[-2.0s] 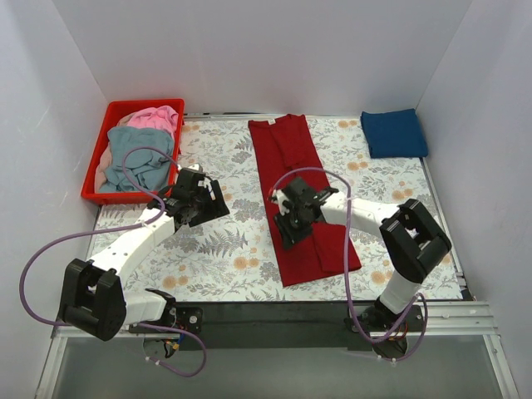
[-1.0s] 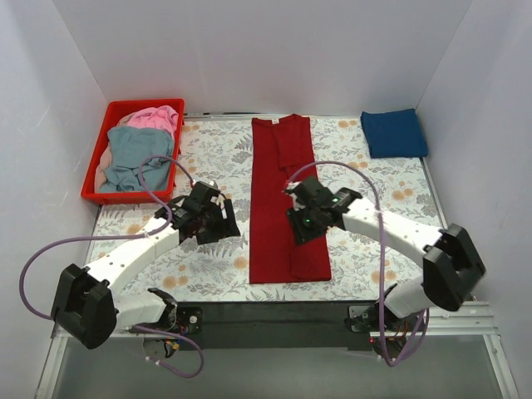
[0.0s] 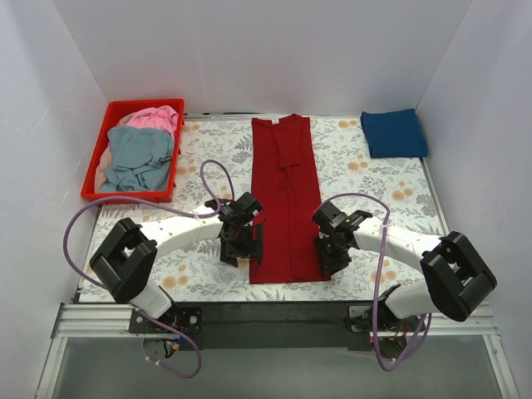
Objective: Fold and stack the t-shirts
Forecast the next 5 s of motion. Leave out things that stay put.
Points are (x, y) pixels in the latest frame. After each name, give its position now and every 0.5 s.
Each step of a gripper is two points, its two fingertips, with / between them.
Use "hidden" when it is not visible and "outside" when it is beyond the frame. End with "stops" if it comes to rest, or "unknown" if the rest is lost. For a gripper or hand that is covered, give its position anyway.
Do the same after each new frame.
dark red t-shirt: (288, 202) (288, 202) (288, 202) (288, 204) (287, 198) (286, 187) (286, 175) stops
robot's left gripper: (240, 266)/(260, 265) (245, 275)/(256, 275) (251, 279)/(258, 280) (254, 284)/(254, 284) (258, 257)/(258, 257) (258, 192)/(258, 192) (255, 176)/(255, 176) (253, 181)/(255, 180) (252, 182)/(259, 181) (266, 216)/(271, 215) (262, 221)/(268, 221)
robot's right gripper: (322, 275)/(329, 273) (324, 275)/(324, 275) (324, 275)/(324, 275) (323, 280)/(323, 280) (321, 256)/(321, 256) (318, 194)/(318, 194) (320, 184)/(320, 184) (315, 183)/(321, 183) (304, 174)/(311, 172) (286, 197)/(292, 195) (286, 171)/(294, 169)

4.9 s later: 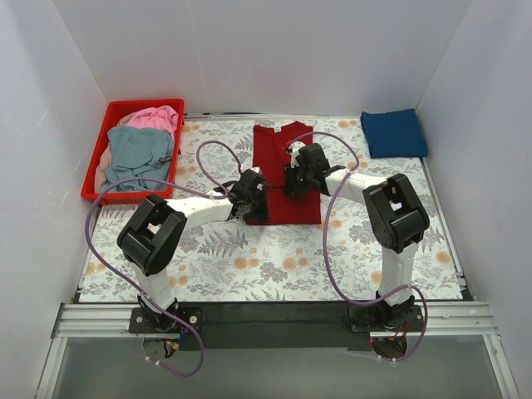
dark red t-shirt: (284, 175) (280, 183) (279, 184) (277, 185) (276, 185) stops
robot's left gripper: (263, 219)/(269, 219) (258, 227)/(263, 226) (255, 209)/(261, 207) (248, 228)/(252, 225) (259, 183)/(262, 180) (252, 178)/(254, 175) (240, 176)/(244, 172) (240, 229)/(245, 226) (238, 243)/(240, 241) (242, 186)/(244, 184) (244, 189)/(246, 188)
robot's right gripper: (285, 189)/(292, 187) (288, 151)/(297, 149) (290, 208)/(296, 207) (301, 220)/(304, 224) (294, 170)/(297, 172) (301, 173)/(304, 177) (296, 176)/(299, 178) (266, 225)/(269, 227) (275, 234)/(279, 237) (280, 220)/(284, 222) (290, 223)/(294, 224)

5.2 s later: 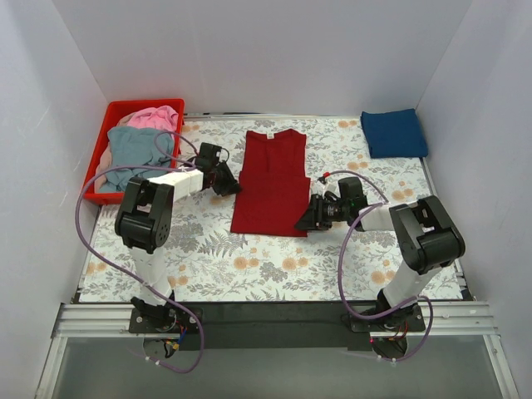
dark red t-shirt: (272, 185) (272, 185) (272, 185) (272, 185) (272, 185) (272, 185) (272, 185) (272, 185) (271, 190) (266, 213) (265, 226)
robot's left gripper: (238, 190)/(240, 189) (200, 203)/(219, 195) (192, 210)/(211, 203) (192, 210)/(211, 203) (205, 215)/(224, 209) (230, 225)/(243, 223) (235, 232)/(243, 232) (234, 232)/(243, 231) (241, 232)/(241, 232) (232, 274)/(232, 274) (228, 246)/(229, 246)
robot's right gripper: (294, 226)/(300, 227) (303, 223)/(314, 222) (296, 223)/(308, 221) (295, 234)/(308, 231) (301, 233)/(301, 233) (301, 233)/(301, 233) (301, 232)/(301, 232) (301, 232)/(301, 232) (301, 233)/(301, 233) (301, 272)/(301, 272) (298, 238)/(298, 238)

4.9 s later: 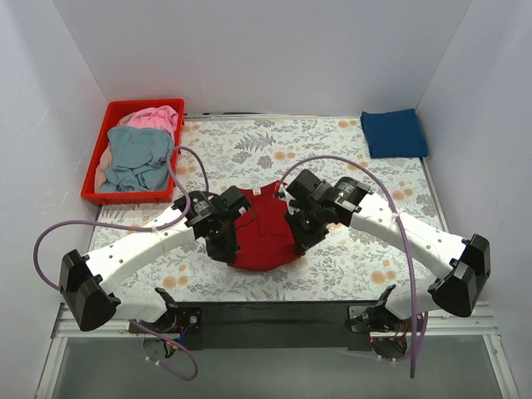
dark red t-shirt: (264, 228) (266, 220) (266, 215) (266, 211) stops
robot's left gripper: (232, 261)/(232, 261) (230, 219)/(230, 219) (231, 195)/(231, 194) (234, 190)/(236, 189) (223, 187)/(236, 182) (245, 186)/(247, 185) (238, 181)/(240, 180) (233, 168)/(238, 165) (236, 232)/(238, 230) (218, 217)/(225, 211) (184, 193)/(206, 183)
robot's right gripper: (298, 252)/(298, 252) (298, 214)/(298, 214) (296, 192)/(296, 192) (296, 192)/(298, 192) (298, 186)/(307, 184) (274, 192)/(279, 192) (288, 176)/(293, 178) (279, 185)/(283, 185) (283, 224)/(286, 226) (270, 210)/(274, 211) (244, 222)/(249, 228)

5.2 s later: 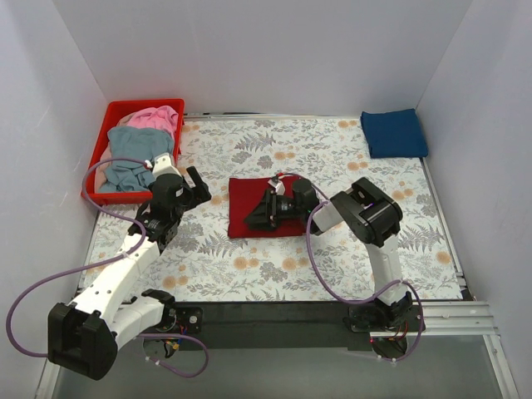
robot's left gripper: (183, 194)/(206, 185) (185, 194)/(208, 186) (196, 195)/(219, 191) (238, 198)/(258, 202) (299, 224)/(308, 233) (297, 226)/(303, 236) (297, 230)/(298, 231) (296, 231)/(296, 232) (294, 223)/(295, 223) (297, 225)/(297, 225) (282, 212)/(296, 222)
robot's right gripper: (244, 221)/(249, 227) (249, 212)/(255, 217) (253, 206)/(259, 211) (314, 192)/(326, 194) (348, 201)/(374, 206) (344, 209)/(370, 213) (338, 209)/(362, 214) (314, 207)/(329, 220) (292, 205)/(303, 219) (288, 214)/(291, 218) (292, 207)/(292, 207)

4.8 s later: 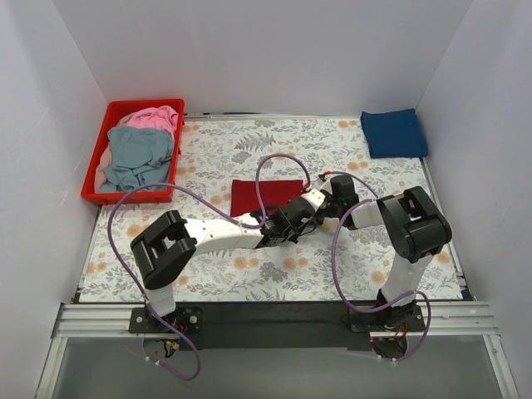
dark red t-shirt: (268, 208) (282, 192) (320, 159) (345, 142) (356, 134) (364, 129) (372, 125) (378, 124) (384, 127) (388, 131) (388, 131)
robot's left gripper: (296, 226)/(297, 227) (233, 178)/(258, 182) (188, 206)/(213, 203) (194, 207)/(219, 206) (198, 206)/(223, 206) (201, 206)/(226, 207) (202, 206)/(227, 207) (202, 208)/(227, 210) (203, 211)/(227, 214) (203, 212)/(227, 215) (200, 207)/(226, 207)
robot's right gripper: (290, 218)/(290, 218) (304, 193)/(304, 193) (346, 156)/(347, 156) (371, 133)/(371, 133) (382, 129)/(383, 129) (385, 120)/(386, 120) (394, 118)/(395, 118) (404, 114)/(405, 114) (413, 127)/(415, 126) (417, 124)/(439, 122) (395, 110)/(429, 112)

